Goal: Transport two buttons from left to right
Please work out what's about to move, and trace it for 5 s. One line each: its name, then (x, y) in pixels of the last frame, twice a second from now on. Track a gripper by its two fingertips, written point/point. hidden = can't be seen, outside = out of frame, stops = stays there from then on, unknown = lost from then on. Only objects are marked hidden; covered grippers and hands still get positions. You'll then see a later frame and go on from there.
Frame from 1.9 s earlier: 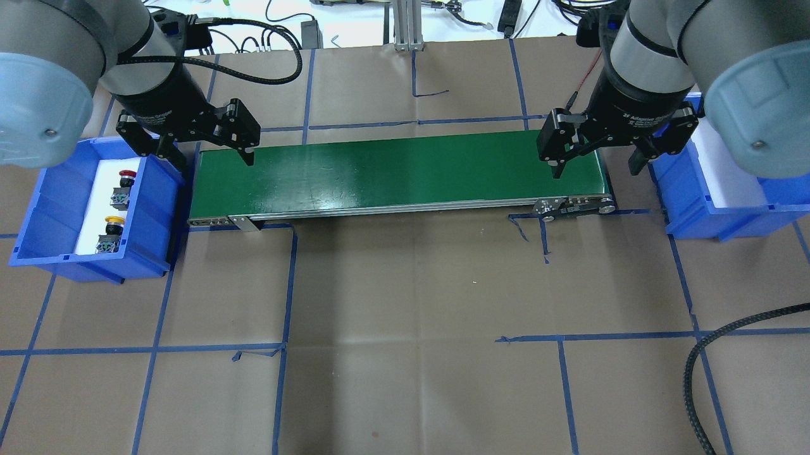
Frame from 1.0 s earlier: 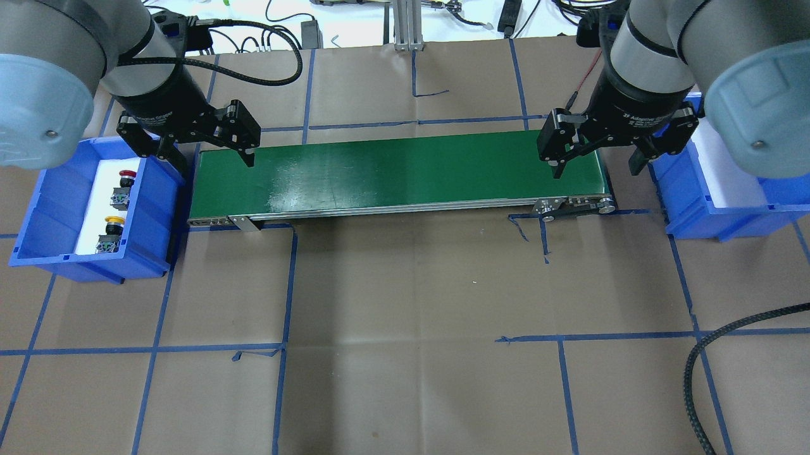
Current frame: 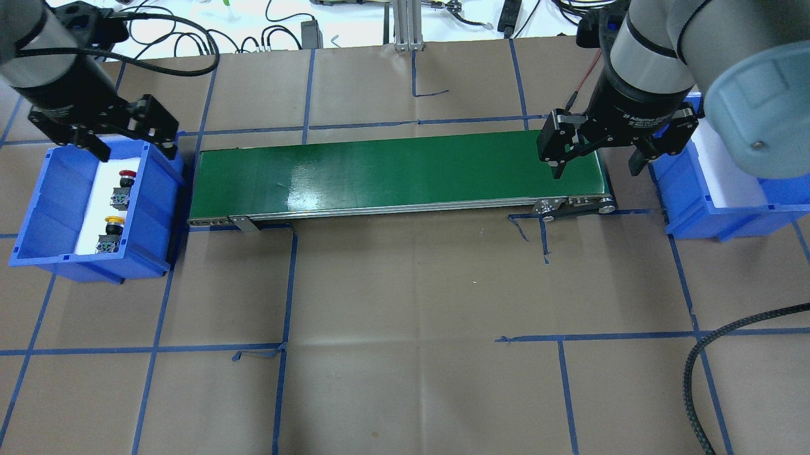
yellow-capped push button: (111, 234) (111, 234) (111, 234) (111, 234) (111, 234) (111, 234) (111, 234) (109, 233) (85, 213) (49, 179) (60, 151)
robot's left gripper: (104, 156)/(165, 154) (10, 185)/(68, 183) outside/(51, 188) (36, 201)/(85, 199) (69, 220)/(115, 218) (89, 238)/(132, 236) (93, 244)/(136, 242) (101, 241)/(127, 240) (88, 225)/(107, 225) (38, 189)/(59, 188) (50, 155)/(73, 154)

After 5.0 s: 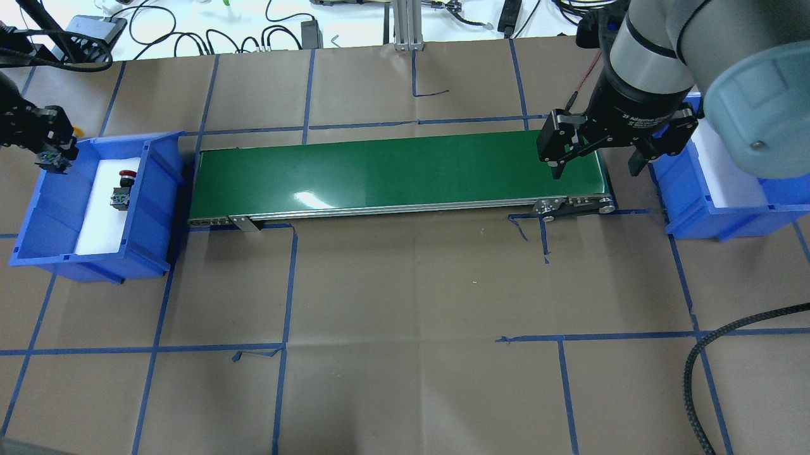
yellow-capped push button: (61, 150) (153, 133) (198, 147) (242, 161) (255, 168) (262, 175) (276, 178) (289, 178) (300, 177) (310, 176) (322, 175)
robot's left gripper: (53, 154)/(75, 153) (150, 139)/(173, 136) (221, 155)/(242, 151) (242, 172)/(262, 169) (246, 182)/(265, 179) (232, 178)/(272, 171) (204, 149)/(254, 140) (175, 124)/(232, 115) (115, 121)/(170, 115) (38, 138)/(89, 136) (31, 157)/(80, 155)

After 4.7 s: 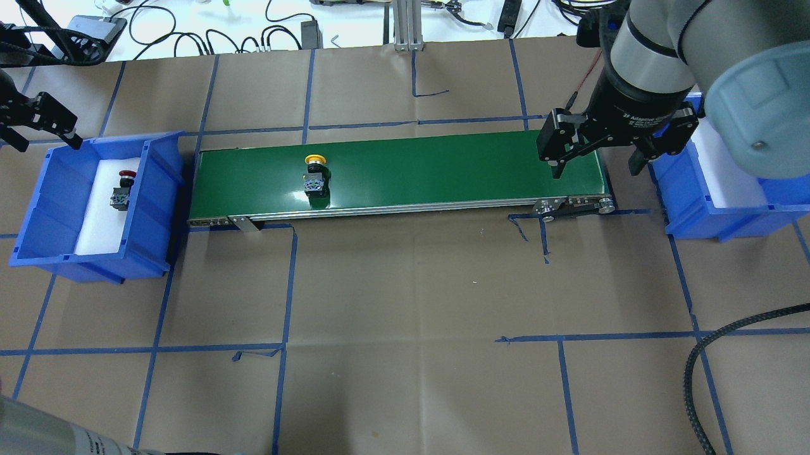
yellow-capped push button: (315, 176) (328, 175) (340, 175) (351, 174) (359, 174) (374, 173) (383, 172) (394, 172) (410, 170) (422, 169) (434, 169)
red-capped push button: (123, 190) (123, 190) (123, 190) (123, 190) (123, 190) (123, 190) (121, 186) (114, 173) (85, 154) (99, 144) (176, 140)
robot's left gripper: (24, 148)/(74, 146) (44, 167)/(91, 164) (66, 182)/(111, 180) (83, 189)/(126, 187) (95, 195)/(137, 193) (105, 195)/(136, 194) (111, 191)/(130, 190) (99, 172)/(119, 172) (65, 158)/(87, 158) (82, 147)/(106, 147) (170, 142)/(194, 140)

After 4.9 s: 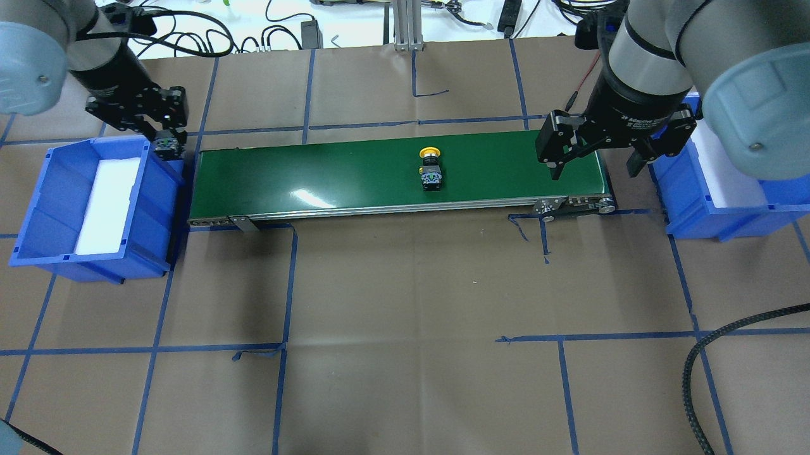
yellow-capped push button: (432, 169) (443, 168) (454, 167) (463, 167) (471, 167) (484, 166) (496, 165) (507, 165) (517, 164) (530, 163) (538, 162)
red-capped push button: (168, 136) (200, 150) (231, 163) (243, 167) (245, 168) (256, 172) (266, 176) (277, 176) (287, 176) (300, 175) (309, 174)
robot's left gripper: (148, 140)/(172, 139) (210, 155)/(233, 153) (227, 167)/(248, 166) (234, 170)/(254, 169) (236, 171)/(256, 171) (232, 176)/(262, 174) (212, 155)/(259, 151) (194, 148)/(247, 143) (183, 166)/(244, 159) stops
robot's right gripper: (556, 173)/(627, 171) (556, 176)/(626, 173) (556, 178)/(626, 175) (557, 177)/(627, 175) (556, 173)/(626, 171) (541, 132)/(605, 130) (523, 95)/(578, 94) (507, 110)/(556, 110) (501, 135)/(548, 135) (504, 158)/(549, 158) (522, 170)/(555, 170)

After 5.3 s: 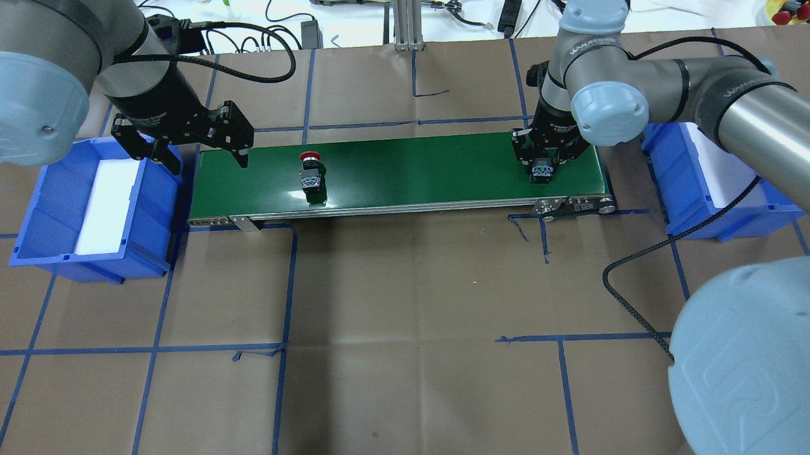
yellow-capped push button: (540, 161) (605, 107) (730, 84) (774, 126) (746, 161) (728, 183) (722, 183) stops
red-capped push button: (313, 174) (326, 173) (337, 172) (346, 172) (356, 171) (363, 171) (374, 170) (386, 169) (395, 168) (406, 167) (417, 166)
robot's right gripper: (543, 161)/(564, 160) (590, 115)/(612, 113) (719, 94)/(744, 89) (768, 134)/(791, 130) (738, 173)/(759, 169) (720, 193)/(739, 190) (712, 192)/(731, 190) (709, 176)/(751, 170) (756, 119)/outside (716, 84)/(776, 75) (632, 85)/(690, 80)

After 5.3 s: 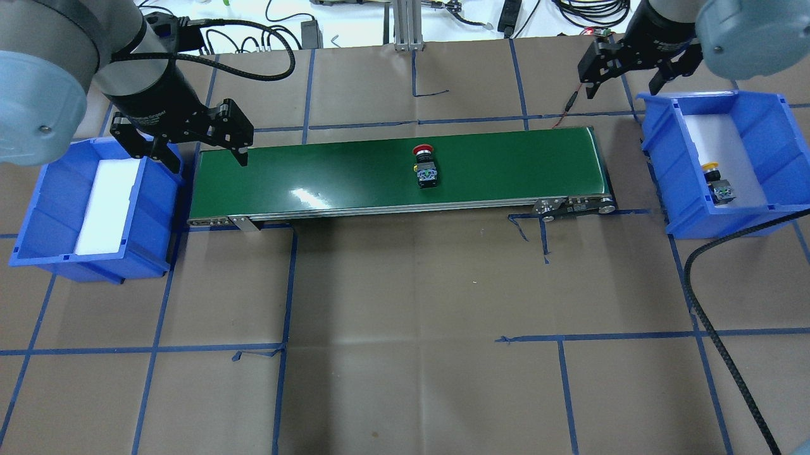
red-capped push button: (425, 166) (436, 166) (448, 164) (458, 164) (469, 163) (481, 162) (493, 162) (502, 161) (511, 161) (527, 156) (547, 149)
robot's right gripper: (595, 92)/(653, 89) (538, 105)/(596, 105) (531, 107)/(589, 107) (531, 109)/(588, 109) (530, 110)/(587, 110) (526, 116)/(582, 116) (514, 116)/(566, 116) (499, 128)/(546, 128) (498, 150)/(543, 149) (512, 164)/(546, 164) (556, 144)/(578, 144)

